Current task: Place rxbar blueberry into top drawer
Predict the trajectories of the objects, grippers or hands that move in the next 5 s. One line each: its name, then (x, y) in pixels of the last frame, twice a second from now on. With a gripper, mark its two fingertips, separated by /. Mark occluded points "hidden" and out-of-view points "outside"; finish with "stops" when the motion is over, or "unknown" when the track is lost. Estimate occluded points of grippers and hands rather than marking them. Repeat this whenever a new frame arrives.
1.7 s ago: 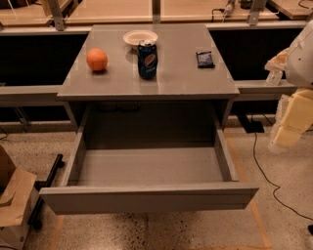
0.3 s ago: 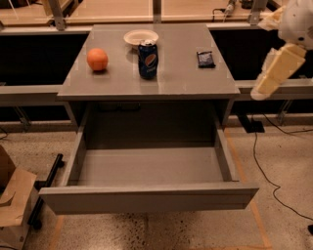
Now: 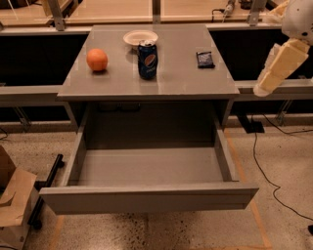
dark blue rxbar snack bar: (205, 60) (205, 60) (205, 60) (205, 60) (205, 60) (205, 60) (205, 60) (205, 60) (205, 60) (202, 61) (199, 62)
robot gripper: (260, 93)/(262, 77) (246, 92)/(248, 79) (232, 87)/(235, 76) (218, 80)/(222, 71) (205, 72)/(208, 66) (196, 70)/(199, 64) (192, 69)/(195, 64) (187, 69)/(191, 64) (183, 69)/(187, 64) (185, 67)/(187, 63) (187, 64)/(188, 61)

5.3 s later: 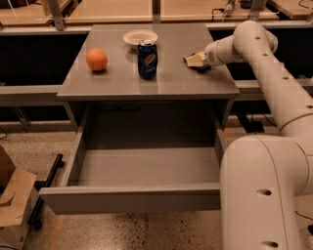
dark blue rxbar snack bar: (197, 62) (200, 62) (210, 63) (218, 65) (218, 65) (211, 87) (201, 113) (191, 127) (187, 130) (176, 147) (166, 164)
robot gripper: (188, 63)/(188, 60) (190, 63)/(190, 59) (200, 65)/(199, 61) (208, 67)/(207, 63) (207, 68)/(206, 64) (200, 90)/(199, 86) (189, 116)/(188, 112) (179, 129)/(178, 126) (176, 132)/(175, 129) (166, 149)/(166, 146) (157, 166)/(157, 163)

